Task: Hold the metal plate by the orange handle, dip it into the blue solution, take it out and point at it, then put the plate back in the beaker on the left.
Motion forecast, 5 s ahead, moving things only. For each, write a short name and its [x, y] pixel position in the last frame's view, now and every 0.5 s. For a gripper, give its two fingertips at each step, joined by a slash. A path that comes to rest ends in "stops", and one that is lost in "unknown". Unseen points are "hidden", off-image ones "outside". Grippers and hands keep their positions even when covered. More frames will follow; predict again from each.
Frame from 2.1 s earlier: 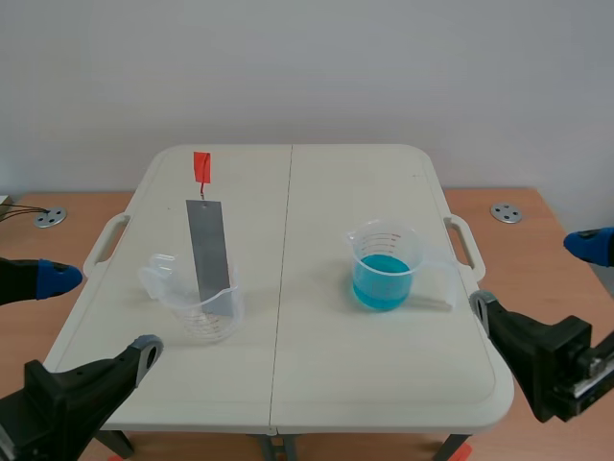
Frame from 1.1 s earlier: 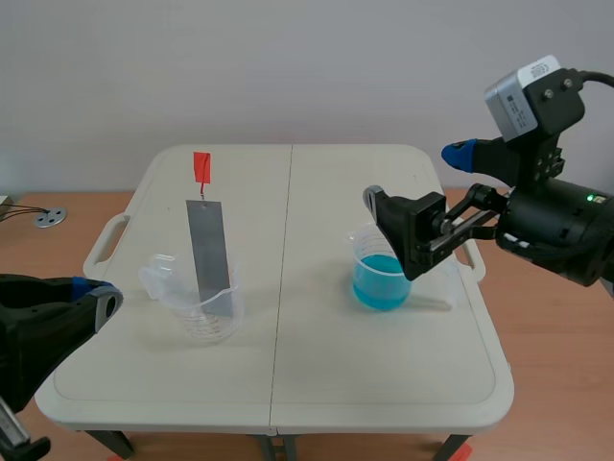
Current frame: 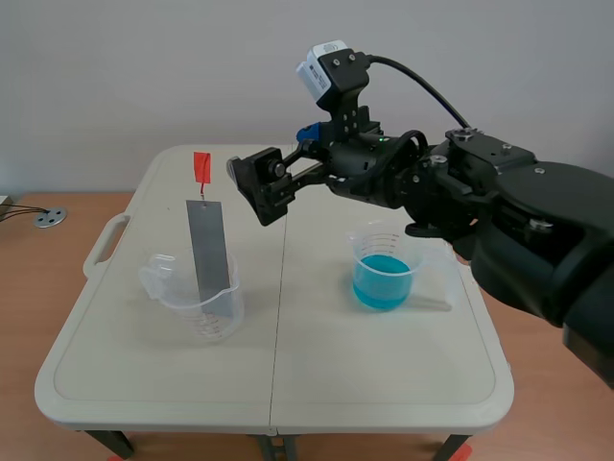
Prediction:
metal plate with orange handle: [208, 252] [208, 252] [208, 252] [207, 252] [203, 253] [195, 250] [184, 238] [177, 224] [199, 184] [231, 147] [294, 121]
robot's right gripper: [239, 164]/[303, 140] [177, 174]/[243, 149] [149, 194]/[214, 169] [166, 184]/[202, 170] [178, 175]/[188, 171] [180, 169]/[182, 168] [151, 158]/[153, 158] [154, 139]/[155, 138] [166, 94]/[168, 93] [201, 36]/[202, 35] outside

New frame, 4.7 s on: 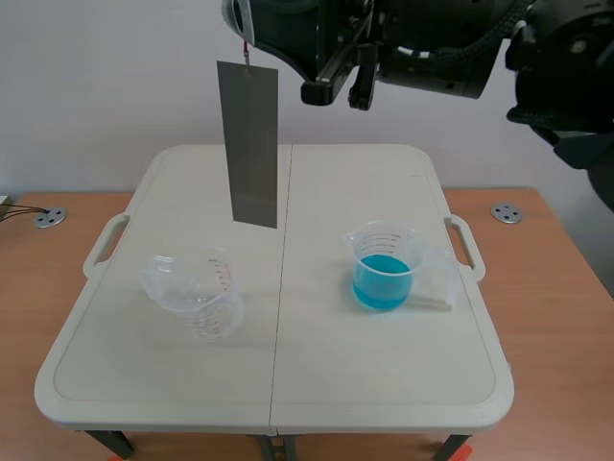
metal plate with orange handle: [250, 134] [324, 113] [397, 93] [402, 110] [394, 127] [402, 127] [406, 127] [404, 128] [404, 128] [404, 128] [400, 146]
robot's left gripper: outside outside [58, 261]/[58, 261] [206, 227]/[206, 227] [277, 222]/[277, 222] [298, 213]/[298, 213] [324, 192]/[324, 192] [355, 208]/[355, 208] [352, 209]/[352, 209] [222, 204]/[222, 204] [55, 314]/[55, 314]
robot's right gripper: [240, 7]/[241, 6] outside outside outside [416, 18]/[416, 18] [416, 18]/[416, 18] [415, 19]/[416, 19] [415, 19]/[416, 19] [415, 19]/[416, 19] [415, 19]/[416, 19] [415, 29]/[416, 29]

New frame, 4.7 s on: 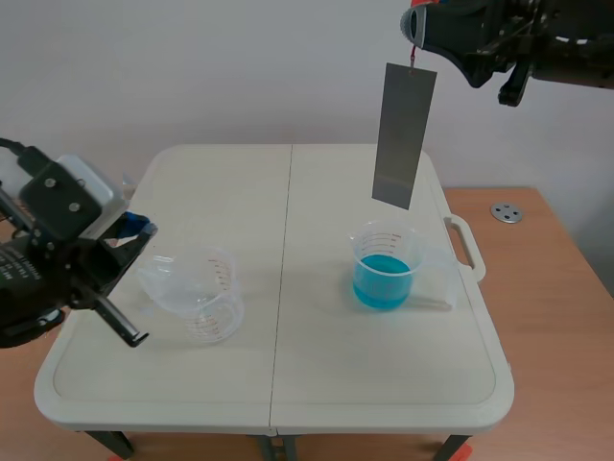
metal plate with orange handle: [404, 128] [398, 158] [392, 188] [387, 216] [389, 236] [390, 245] [390, 245] [390, 245] [390, 245] [391, 244] [395, 230]
robot's left gripper: [151, 227]/[151, 227] outside outside outside outside outside outside stops
robot's right gripper: [415, 19]/[416, 19] [420, 60]/[421, 60] [413, 108]/[414, 108] [397, 141]/[398, 141] [396, 175]/[397, 174] [393, 183]/[394, 183] [393, 183]/[394, 183] [393, 183]/[394, 183] [393, 183]/[394, 183] [393, 184]/[394, 183] [402, 173]/[402, 173]

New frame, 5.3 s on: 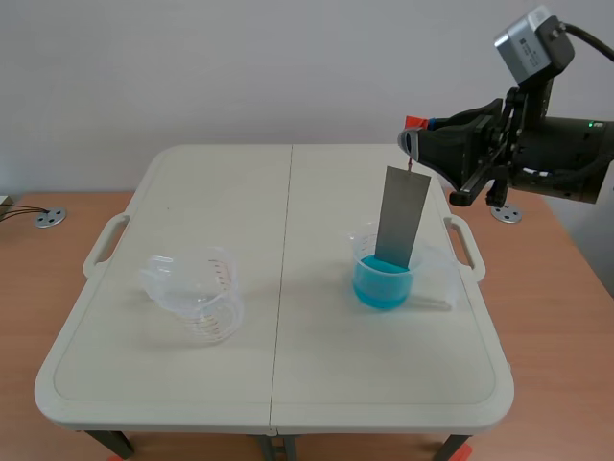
metal plate with orange handle: [401, 210] [412, 168] [422, 143] [424, 138] stops
robot's left gripper: outside outside outside [16, 220]/[16, 220] [203, 185]/[203, 185] [310, 200]/[310, 200] [345, 203]/[345, 203] [347, 206]/[347, 206] [347, 205]/[347, 205] [213, 179]/[213, 179] [12, 268]/[12, 268]
robot's right gripper: [410, 136]/[411, 135] [427, 72]/[428, 72] [449, 32]/[449, 32] stops

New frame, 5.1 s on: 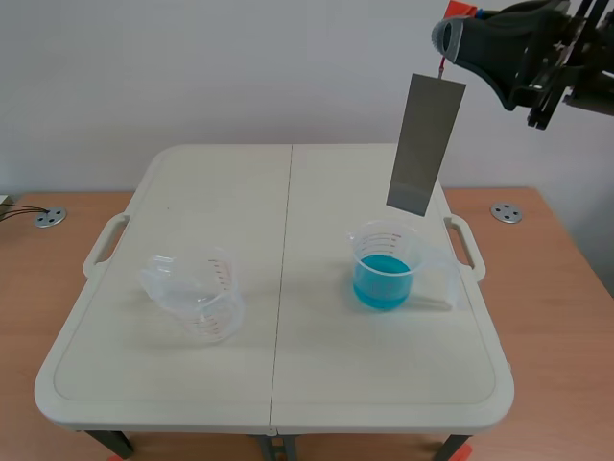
metal plate with orange handle: [425, 135] [398, 111] [316, 97] [210, 88] [129, 132] [126, 142] [144, 169] [144, 190] [157, 198] [169, 206] [184, 221]
robot's right gripper: [449, 29]/[450, 28] outside outside outside outside [76, 12]/[77, 12] [95, 59]/[96, 58] [104, 117]/[105, 117] [108, 143]/[110, 142] [145, 111]/[146, 111] [155, 139]/[156, 139]

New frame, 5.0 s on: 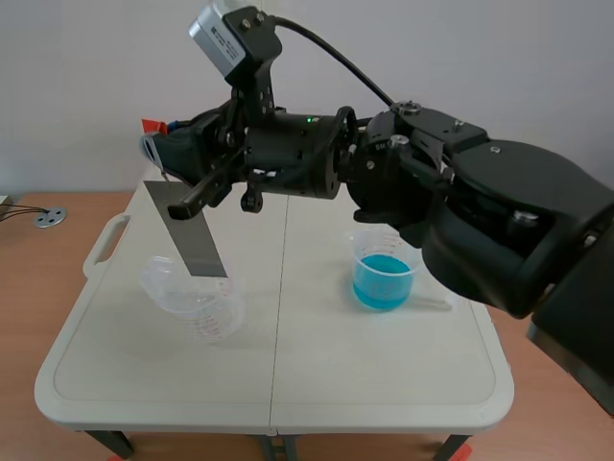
metal plate with orange handle: [184, 221] [201, 279] [206, 283] [211, 268] [213, 262] stops
robot's left gripper: outside outside outside outside outside outside outside outside/[19, 242] [45, 145]/[136, 219] [66, 156]/[154, 231] [66, 156]/[154, 231]
robot's right gripper: [155, 139]/[156, 139] [180, 207]/[181, 206] [196, 220]/[202, 215] [207, 204]/[243, 179] [212, 161]/[276, 127] [295, 157]/[362, 118] [375, 208]/[442, 164] [410, 271]/[480, 219] [418, 300]/[487, 246] stops

